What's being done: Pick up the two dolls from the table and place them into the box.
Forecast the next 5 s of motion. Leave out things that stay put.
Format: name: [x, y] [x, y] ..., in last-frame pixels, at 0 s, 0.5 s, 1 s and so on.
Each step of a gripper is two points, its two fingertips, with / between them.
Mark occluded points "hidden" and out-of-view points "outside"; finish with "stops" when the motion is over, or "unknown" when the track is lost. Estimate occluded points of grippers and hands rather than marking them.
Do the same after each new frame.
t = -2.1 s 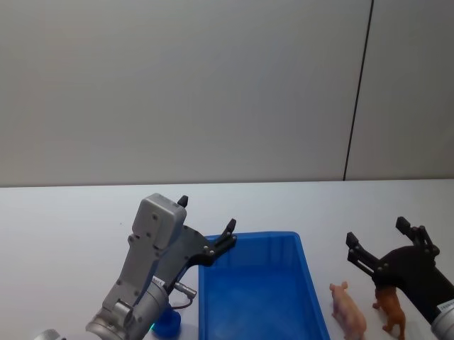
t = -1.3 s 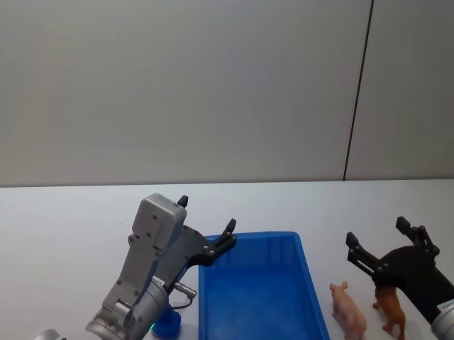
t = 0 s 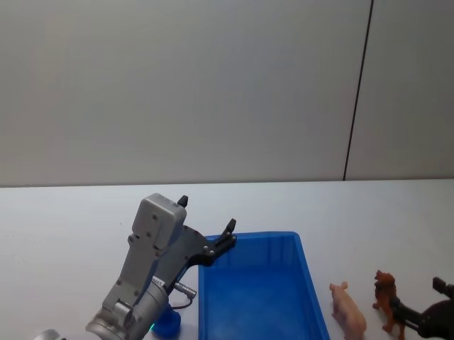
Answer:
brown toy lion: [389, 302] [389, 302] [386, 285] [383, 269] [380, 252] [337, 268] [293, 285] [258, 297] stops
robot's right gripper: [392, 300]/[433, 283] [382, 322]/[422, 306] [379, 323]/[402, 314] [383, 315]/[394, 311] [379, 277]/[391, 272] [335, 248]/[346, 241] [283, 261]/[298, 251] [270, 270]/[301, 248] [307, 264]/[343, 241] [328, 288]/[365, 267] [336, 315]/[373, 296]

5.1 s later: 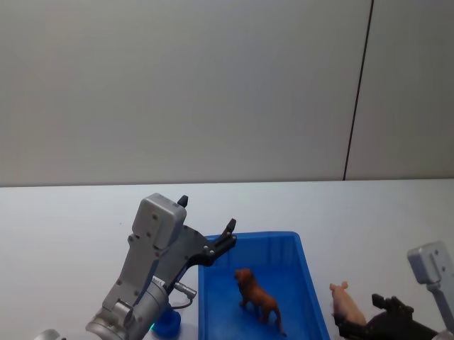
brown toy lion: [258, 297] [258, 297] [258, 297] [258, 297] [255, 299] [249, 301] stops
pink toy pig: [348, 312] [349, 309] [349, 297] [331, 263] [304, 263] [281, 293] stops
robot's left gripper: [184, 197]/[230, 220] [184, 197]/[230, 220] [184, 197]/[230, 220] [184, 197]/[230, 220] [184, 197]/[230, 220] [184, 197]/[230, 220] [184, 197]/[230, 220] [184, 198]/[230, 220] [163, 212]/[209, 235] [134, 255]/[180, 274] [133, 290]/[176, 309]
robot's right gripper: [336, 319]/[373, 301] [341, 324]/[363, 313] [343, 312]/[358, 305] [338, 274]/[352, 266] [299, 260]/[313, 250] [269, 267]/[298, 247] [290, 264]/[327, 239] [330, 267]/[368, 243] [342, 269]/[380, 244] [346, 269]/[384, 245] [347, 269]/[385, 245]

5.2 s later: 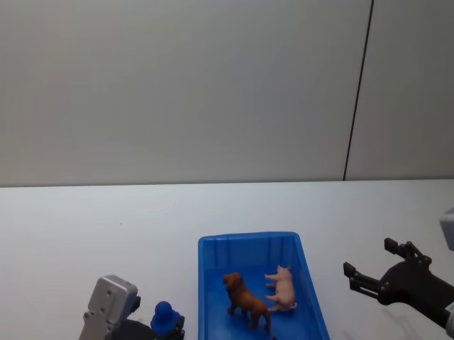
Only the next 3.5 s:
round blue toy: [166, 320] [167, 320] [169, 320] [172, 301] [179, 275] [200, 255] [224, 261] [246, 280]
robot's left gripper: [137, 299]/[179, 318] [147, 309]/[187, 329] [157, 312]/[181, 325] [160, 301]/[179, 311] [171, 267]/[187, 275] [190, 249]/[202, 256] [221, 235]/[243, 250] [230, 219]/[269, 248]

